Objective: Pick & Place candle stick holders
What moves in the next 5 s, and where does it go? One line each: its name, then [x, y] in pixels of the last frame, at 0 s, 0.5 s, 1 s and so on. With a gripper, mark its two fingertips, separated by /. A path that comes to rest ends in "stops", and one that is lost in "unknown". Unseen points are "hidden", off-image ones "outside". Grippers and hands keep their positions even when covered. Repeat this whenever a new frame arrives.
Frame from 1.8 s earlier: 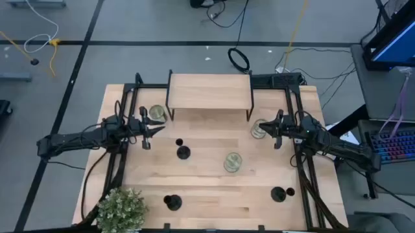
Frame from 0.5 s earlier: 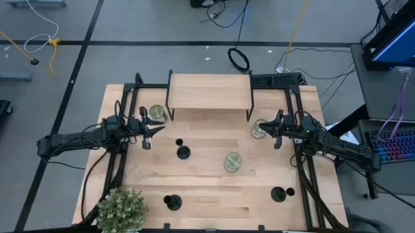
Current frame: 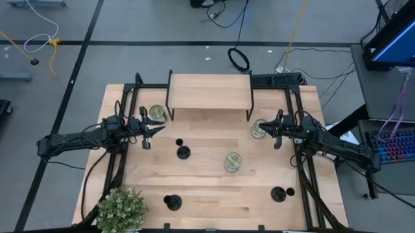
black candlestick holder: [182, 149] [182, 149] [182, 149] [182, 149] [182, 149] [182, 149] [182, 149] [182, 149] [182, 149] [183, 148] [185, 123]
robot's left gripper: [165, 124]/[165, 127] [165, 124]/[165, 127] [165, 124]/[165, 127] [165, 124]/[165, 127] [165, 124]/[165, 127] [164, 121]/[164, 124] [166, 124]/[166, 128] [173, 135]/[172, 144] [181, 138]/[178, 148] [186, 146]/[184, 151] [193, 134]/[193, 135]
robot's right gripper: [260, 126]/[260, 125] [260, 126]/[260, 125] [260, 126]/[260, 125] [260, 126]/[260, 125] [260, 126]/[260, 125] [260, 126]/[260, 125] [260, 126]/[260, 125] [260, 126]/[260, 125] [262, 120]/[263, 118] [263, 117]/[263, 116] [265, 112]/[265, 111]

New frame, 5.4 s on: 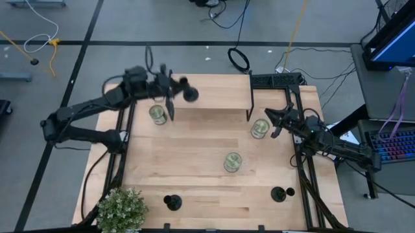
black candlestick holder: [188, 89] [185, 74] [182, 71] [179, 71] stops
robot's left gripper: [190, 84]/[190, 85] [185, 65]/[185, 66] [181, 63]/[181, 64] [179, 64]/[181, 65] [179, 65]/[182, 68] [176, 67]/[182, 74] [171, 80]/[176, 89] [173, 143]/[169, 154] [173, 178]/[166, 188] [175, 193]/[167, 203] [174, 202]/[169, 207]
robot's right gripper: [265, 111]/[266, 110] [262, 112]/[264, 107] [261, 113]/[263, 107] [259, 125]/[259, 118] [266, 147]/[261, 138] [285, 162]/[274, 155] [290, 170]/[279, 164] [273, 163]/[265, 155] [267, 157]/[261, 147] stops

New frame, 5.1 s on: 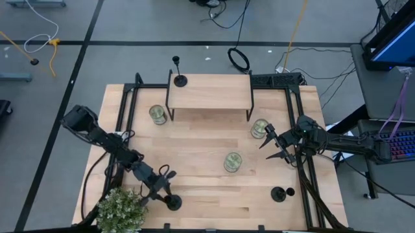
black candlestick holder: [172, 202] [191, 174] [208, 123] [211, 76] [208, 73] stops
robot's left gripper: [174, 203]/[170, 207] [187, 191]/[186, 193] [215, 112]/[215, 113] [215, 66]/[216, 67] [210, 65]/[211, 66] [209, 66]/[212, 68] [209, 65]/[214, 71] [201, 67]/[208, 76] [207, 84]/[211, 96] [210, 90]/[213, 103] [210, 90]/[213, 103]
robot's right gripper: [266, 158]/[260, 148] [262, 152]/[258, 142] [258, 143]/[255, 133] [257, 143]/[255, 133] [257, 144]/[254, 134] [257, 144]/[254, 134] [268, 159]/[261, 151] [281, 169]/[271, 162] [295, 182]/[284, 179] [294, 193]/[283, 190] [292, 199]/[283, 197]

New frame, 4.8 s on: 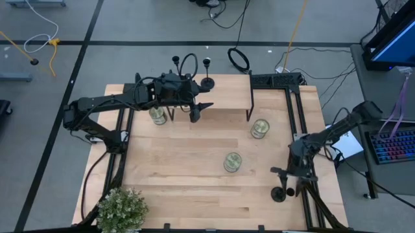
black candlestick holder: [282, 194] [282, 194] [265, 173] [247, 152] [241, 121] [236, 90] [235, 73] stops
robot's left gripper: [210, 90]/[213, 103] [209, 91]/[212, 103] [209, 92]/[211, 105] [196, 82]/[199, 97] [185, 80]/[188, 95] [184, 86]/[186, 100] [183, 90]/[185, 104] [165, 97]/[170, 108] [154, 108]/[160, 118] [159, 112]/[162, 123] [157, 113]/[161, 120]
robot's right gripper: [296, 197]/[285, 194] [286, 201]/[279, 198] [282, 201]/[282, 201] [250, 158]/[250, 158] [230, 83]/[230, 83] [229, 65]/[229, 65] [231, 65]/[231, 65] [231, 70]/[233, 68] [234, 72]/[239, 68] [239, 80]/[244, 75] [236, 92]/[239, 87]

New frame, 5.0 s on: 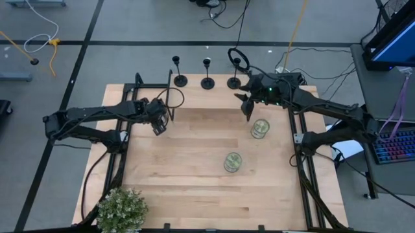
green candle in glass jar: [158, 115] [158, 115] [159, 118] [173, 126] [186, 102] [180, 92] stops
robot's left gripper: [157, 113]/[161, 120] [160, 118]/[160, 118] [160, 125]/[160, 125] [175, 133]/[175, 133] [187, 105]/[187, 105] [182, 93]/[182, 93] [182, 93]/[183, 94] [184, 94]/[185, 100] [185, 98]/[187, 104] stops
robot's right gripper: [235, 93]/[239, 88] [234, 103]/[236, 97] [234, 103]/[236, 97] [233, 103]/[236, 97] [233, 102]/[236, 96] [233, 103]/[236, 97] [234, 106]/[237, 100] [230, 136]/[229, 127] [233, 163]/[230, 153] [236, 177]/[233, 168] [233, 169]/[231, 160]

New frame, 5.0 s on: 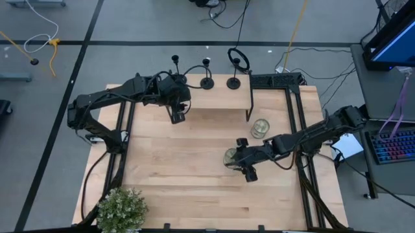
green candle in glass jar: [232, 159] [234, 159] [227, 146] [219, 134] [212, 121] [211, 104] [215, 97] [215, 94] [215, 93] [214, 93] [212, 94]
robot's right gripper: [233, 169]/[231, 160] [237, 170]/[235, 161] [235, 162]/[234, 160] [225, 161]/[225, 161] [216, 130]/[216, 129] [212, 104]/[212, 104] [214, 99]/[214, 98] [212, 95]/[212, 93] [220, 94]/[220, 91] [226, 93]/[226, 90] [221, 91]/[222, 89]

